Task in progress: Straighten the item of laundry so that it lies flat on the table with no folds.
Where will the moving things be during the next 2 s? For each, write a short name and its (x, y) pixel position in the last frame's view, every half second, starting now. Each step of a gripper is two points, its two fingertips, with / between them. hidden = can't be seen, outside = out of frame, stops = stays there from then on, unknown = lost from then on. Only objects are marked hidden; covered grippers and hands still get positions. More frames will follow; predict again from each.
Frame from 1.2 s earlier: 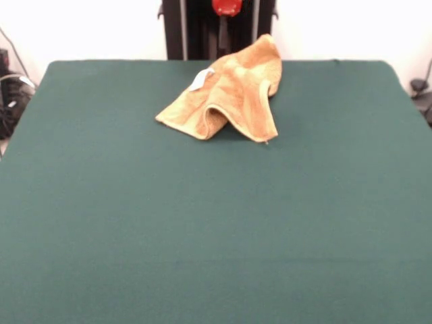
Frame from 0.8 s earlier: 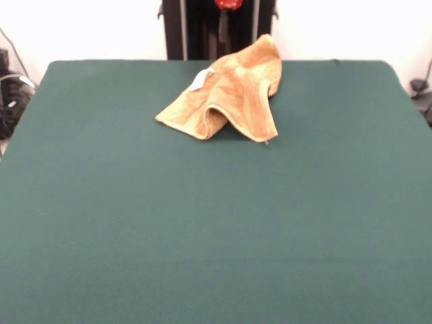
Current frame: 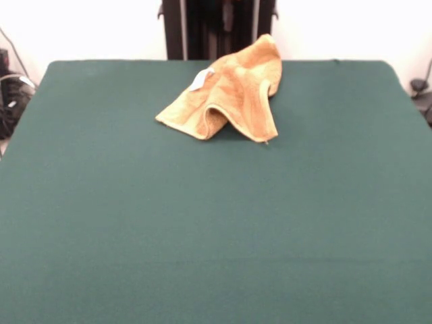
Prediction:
gripper: (228, 28)/(227, 21) (242, 27)/(240, 19) (249, 22)/(243, 14) (246, 24)/(236, 17) (239, 30)/(225, 25)

